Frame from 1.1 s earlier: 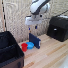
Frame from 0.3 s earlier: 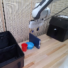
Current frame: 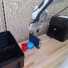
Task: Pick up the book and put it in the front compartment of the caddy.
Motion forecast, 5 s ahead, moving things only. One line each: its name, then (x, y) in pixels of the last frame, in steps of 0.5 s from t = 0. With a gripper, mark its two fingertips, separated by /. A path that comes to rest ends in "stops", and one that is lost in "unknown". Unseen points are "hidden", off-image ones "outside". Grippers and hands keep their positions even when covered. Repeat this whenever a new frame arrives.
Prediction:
dark blue book: (35, 41) (35, 41) (34, 41) (35, 40) (36, 37) (38, 32) (39, 26) (38, 24) (37, 22) (34, 22) (30, 23)
gripper: (38, 32)/(33, 33) (37, 36)/(33, 38) (37, 38)/(32, 39) (35, 38)/(33, 39) (36, 37)/(34, 38) (37, 31)/(35, 31) (39, 24)/(37, 24) (40, 20)/(38, 20) (38, 20)/(36, 20) (36, 19)/(34, 18) (34, 18)/(32, 17)

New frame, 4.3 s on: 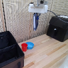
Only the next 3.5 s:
dark blue book: (36, 21) (32, 23) (27, 24) (23, 27) (16, 32) (11, 37) (9, 41) (6, 46)
gripper: (37, 19)/(35, 19) (35, 18)/(33, 18) (32, 19)/(29, 18) (25, 23)/(23, 22) (19, 28)/(17, 27) (15, 33)/(13, 31) (13, 36)/(11, 35) (10, 39)/(8, 37)

